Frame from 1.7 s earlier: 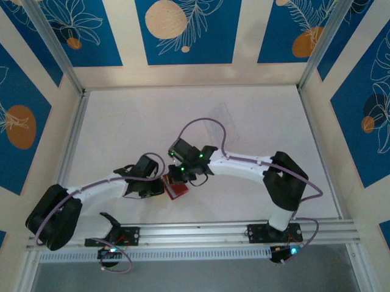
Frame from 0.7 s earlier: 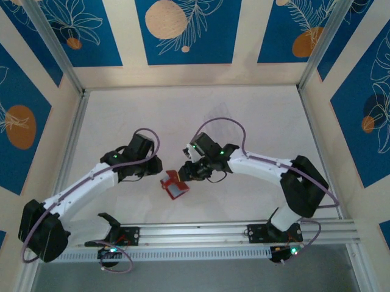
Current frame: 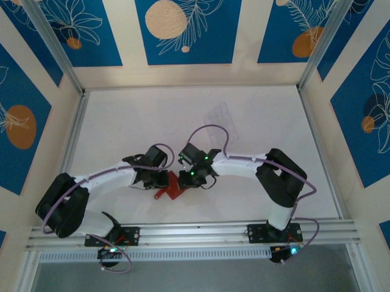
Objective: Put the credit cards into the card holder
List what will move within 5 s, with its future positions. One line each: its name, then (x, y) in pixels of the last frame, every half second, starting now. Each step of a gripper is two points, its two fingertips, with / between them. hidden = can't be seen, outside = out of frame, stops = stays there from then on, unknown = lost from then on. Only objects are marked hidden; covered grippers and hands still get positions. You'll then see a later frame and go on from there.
red card holder: (173, 185) (184, 176) (196, 168) (205, 164) (206, 173) (214, 161) (200, 175) (197, 178) stops
robot's left gripper: (165, 184)/(166, 184) (164, 186)/(166, 185) (164, 186)/(167, 185) (155, 182)/(166, 181) (140, 184)/(152, 182) (136, 183)/(149, 180) (135, 176)/(149, 173) (172, 166)/(176, 166) (193, 168)/(195, 168) (195, 170)/(197, 170) (195, 170)/(197, 170)
robot's right gripper: (181, 187)/(185, 186) (178, 186)/(185, 186) (177, 187)/(178, 187) (215, 165)/(217, 165) (202, 181)/(203, 181) (227, 160)/(228, 160) (188, 185)/(195, 180) (205, 165)/(212, 164) (208, 169)/(214, 169) (209, 168)/(210, 168) (203, 172)/(204, 172)

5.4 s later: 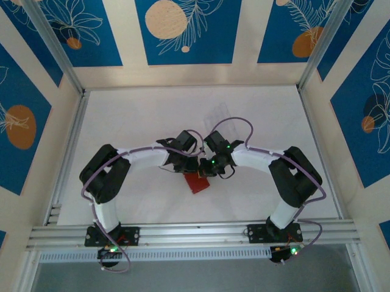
robot's left gripper: (195, 171)/(197, 171) (192, 170)/(193, 170) (186, 170)/(188, 170) (182, 184)/(184, 184) (182, 184)/(184, 184) (182, 184)/(184, 184) (182, 184)/(184, 184) (182, 184)/(184, 184) (182, 184)/(184, 184) (182, 184)/(184, 184) (164, 159)/(180, 157)
robot's right gripper: (200, 175)/(201, 175) (197, 175)/(198, 175) (196, 175)/(196, 175) (196, 175)/(196, 175) (196, 174)/(196, 174) (193, 174)/(194, 174) (195, 173)/(195, 173) (195, 175)/(196, 175) (194, 176)/(195, 176) (194, 176)/(195, 176) (188, 152)/(207, 152)

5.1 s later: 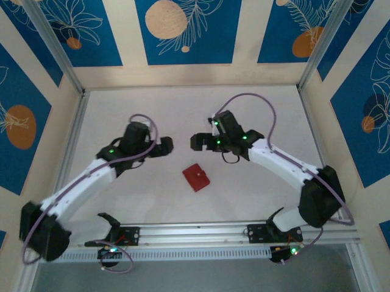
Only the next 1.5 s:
robot's left gripper: (149, 147)/(170, 144) (105, 149)/(128, 146) (102, 145)/(125, 141) (110, 138)/(131, 137)
robot's right gripper: (194, 143)/(214, 143) (247, 138)/(268, 142) (253, 134)/(274, 136) (248, 136)/(267, 136)

